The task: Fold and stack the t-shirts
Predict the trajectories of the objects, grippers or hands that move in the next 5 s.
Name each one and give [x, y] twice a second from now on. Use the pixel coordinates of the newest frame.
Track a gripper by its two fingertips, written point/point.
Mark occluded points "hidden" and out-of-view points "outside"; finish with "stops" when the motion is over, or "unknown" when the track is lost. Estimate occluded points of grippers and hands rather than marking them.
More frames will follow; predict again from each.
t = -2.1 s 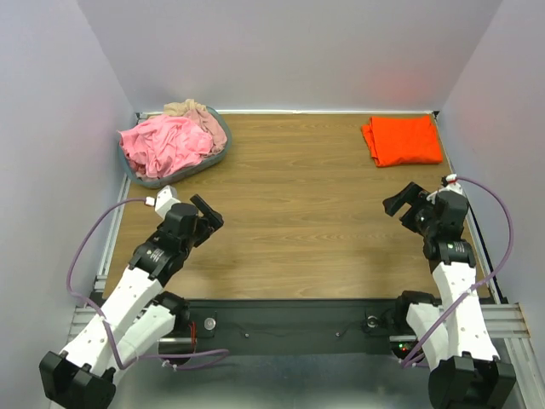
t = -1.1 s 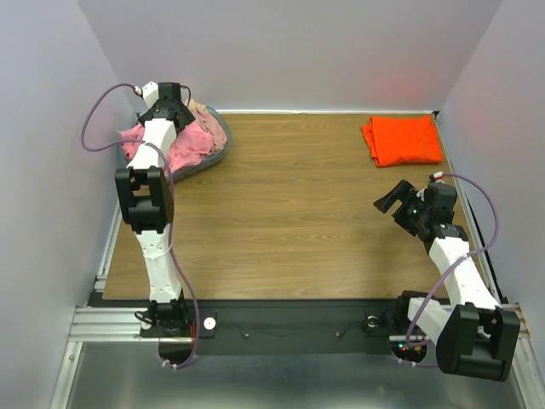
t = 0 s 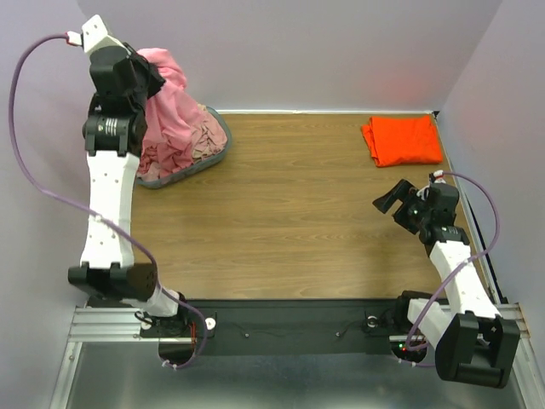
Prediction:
pink t-shirt: [167, 112] [291, 149] [298, 209] [298, 209] [298, 209] [309, 205] [328, 195] [309, 177] [302, 201] [311, 160] [305, 165]
robot's left gripper: [149, 73]/[154, 70] [249, 109]/[262, 109] [200, 192]/[228, 180] [244, 264]/[268, 257] [263, 266]/[272, 262] [261, 234]/[261, 234] [223, 191]/[223, 191] [195, 193]/[195, 193] [197, 192]/[197, 192] [154, 127]/[154, 127] [200, 73]/[200, 73]
robot's right gripper: [373, 201]/[392, 215] [379, 196]/[400, 209] [387, 201]/[408, 218] [341, 216]/[363, 227] [336, 201]/[352, 210] [347, 194]/[347, 194] [402, 135]/[402, 135] [407, 156]/[407, 156] [408, 162]/[408, 162] [478, 94]/[478, 94] [420, 66]/[420, 66]

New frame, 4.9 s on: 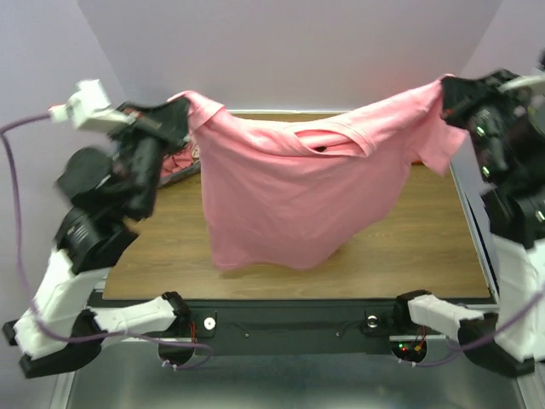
pink t-shirt: [307, 177] [298, 116] [299, 120] [302, 182] [302, 192] [302, 192] [304, 192] [304, 192] [308, 194] [312, 192] [307, 188]
robot's left gripper: [184, 100]/[184, 100] [225, 37]/[225, 37] [222, 107]/[222, 107] [234, 243]/[251, 231] [228, 235]/[247, 221] [250, 269]/[269, 260] [254, 264]/[254, 263] [260, 262]/[260, 262] [252, 260]/[252, 260] [248, 255]/[248, 255] [225, 247]/[246, 232]
robot's right gripper: [445, 76]/[445, 76] [382, 32]/[382, 32] [406, 63]/[406, 63] [389, 191]/[411, 200] [361, 197]/[387, 206] [352, 226]/[375, 237] [335, 239]/[348, 246] [348, 229]/[348, 229] [371, 208]/[371, 208] [358, 209]/[358, 209] [332, 188]/[351, 191]

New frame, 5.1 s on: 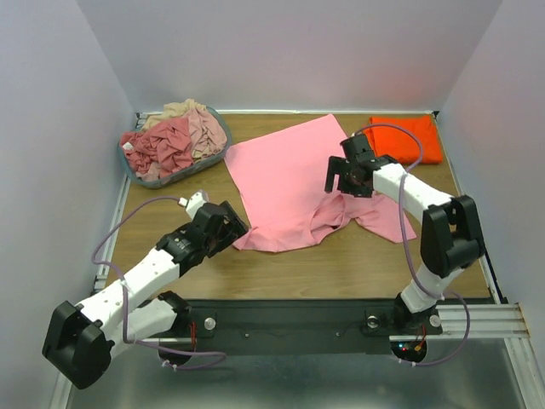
pink t-shirt: [307, 187] [307, 187] [311, 191] [313, 211] [306, 221] [305, 220] [303, 216] [295, 211] [292, 210] [298, 211] [312, 211]
robot's left gripper: [224, 241]/[246, 226] [242, 175]/[267, 163] [244, 187]/[268, 178] [229, 216]/[251, 202] [229, 263]/[250, 246] [233, 198]/[257, 184] [226, 212]/[249, 200] [215, 236]/[238, 221] [211, 219]/[235, 203] [213, 233]/[236, 219] [218, 236]/[240, 221]
robot's right gripper: [328, 191]/[355, 195] [289, 226]/[313, 228] [301, 241]/[324, 248] [342, 257]/[364, 274] [353, 248]/[378, 265] [359, 197]/[383, 213] [330, 169]/[353, 174] [296, 155]/[318, 150] [328, 196]/[354, 202] [351, 217]/[374, 230] [365, 206]/[389, 219]

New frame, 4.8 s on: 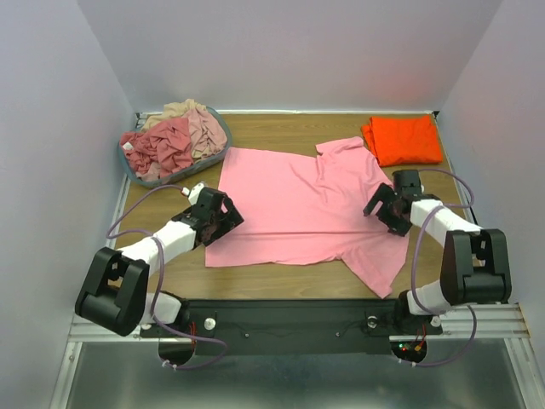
pink t-shirt: [312, 210] [313, 211] [313, 211] [313, 211] [310, 214] [309, 217] [309, 217] [309, 217] [307, 211] [307, 199] [308, 199]
robot's left gripper: [219, 234]/[241, 219] [213, 222]/[235, 206] [215, 229]/[237, 213] [215, 230]/[237, 215] [214, 230]/[237, 214] [213, 230]/[235, 214] [219, 203]/[243, 189] [230, 176]/[255, 168] [225, 174]/[248, 166] [226, 164]/[248, 156] [227, 154]/[254, 144]
robot's right gripper: [367, 214]/[390, 229] [362, 202]/[385, 215] [343, 245]/[359, 251] [353, 252]/[353, 252] [347, 284]/[347, 284] [324, 287]/[338, 296] [325, 223]/[352, 232] [336, 158]/[360, 164] [329, 144]/[352, 144] [325, 139]/[349, 137] [329, 125]/[357, 126]

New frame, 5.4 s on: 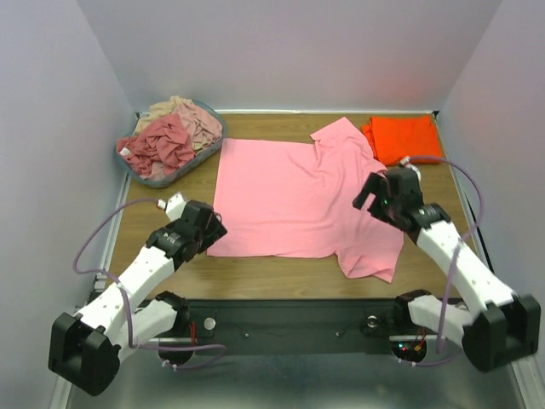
robot's left gripper: [197, 247]/[221, 229] [205, 258]/[218, 246] [211, 248]/[211, 248] [211, 244]/[211, 244] stops
robot's right gripper: [355, 201]/[380, 214] [341, 228]/[362, 241] [327, 272]/[355, 277] [338, 271]/[351, 273] [343, 274]/[343, 274] [315, 282]/[327, 286] [306, 257]/[332, 259] [326, 263]/[354, 265] [314, 286]/[334, 288] [334, 269]/[361, 281] [349, 288]/[370, 299]

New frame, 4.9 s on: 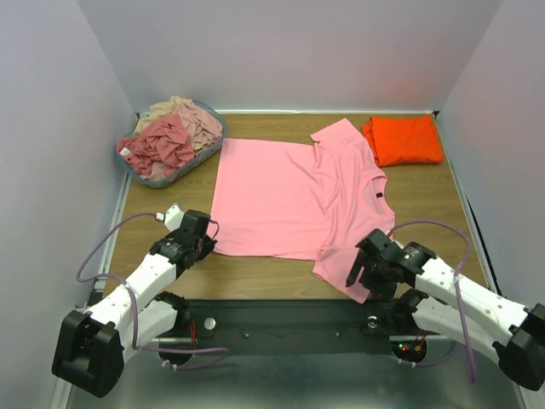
pink t-shirt: [308, 203] [309, 204] [309, 203] [309, 203] [309, 199] [308, 191] [306, 184] stops
robot's left gripper: [210, 243]/[210, 243] [210, 243]/[210, 243] [208, 244]/[208, 244] [208, 246]/[208, 246] [214, 228]/[214, 228] [212, 208]/[212, 208] [212, 193]/[212, 193] [205, 195]/[218, 181] [203, 196]/[222, 177] [206, 216]/[226, 197] [205, 215]/[225, 196]
robot's right gripper: [348, 285]/[371, 298] [357, 295]/[357, 295] [367, 273]/[367, 273] [378, 270]/[378, 270] [373, 257]/[373, 257] [377, 211]/[377, 211] [373, 187]/[373, 187] [364, 176]/[366, 177] [344, 177]/[368, 186] [328, 194]/[350, 205] [320, 170]/[341, 181]

